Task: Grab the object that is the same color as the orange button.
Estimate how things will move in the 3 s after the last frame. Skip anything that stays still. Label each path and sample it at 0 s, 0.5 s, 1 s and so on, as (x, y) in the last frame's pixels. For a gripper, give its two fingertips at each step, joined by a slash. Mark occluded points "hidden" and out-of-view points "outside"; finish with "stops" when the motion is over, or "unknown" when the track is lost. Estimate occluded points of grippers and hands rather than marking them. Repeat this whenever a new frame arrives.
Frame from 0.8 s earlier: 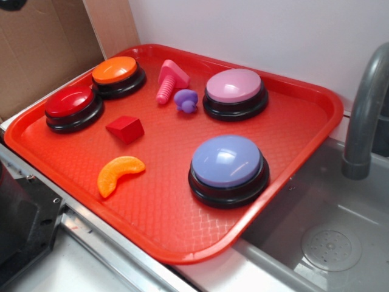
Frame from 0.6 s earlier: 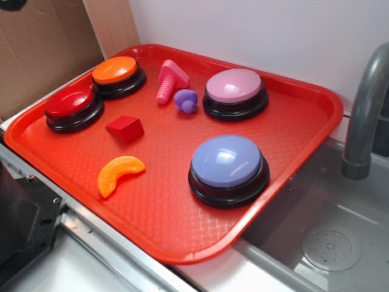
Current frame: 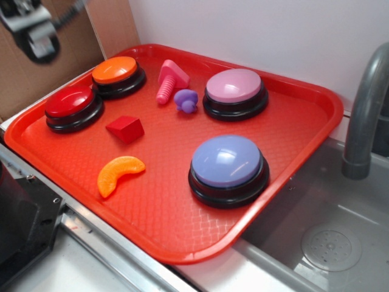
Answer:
orange toy fruit slice: (118, 172) (118, 172) (118, 172) (117, 173) (118, 172) (118, 160) (107, 118)
robot's right gripper: (31, 37)/(52, 60) (104, 105)/(109, 139) (118, 144)/(129, 177) (120, 162)/(134, 192) (128, 165)/(138, 182) (122, 163)/(133, 178) (108, 122)/(123, 131)

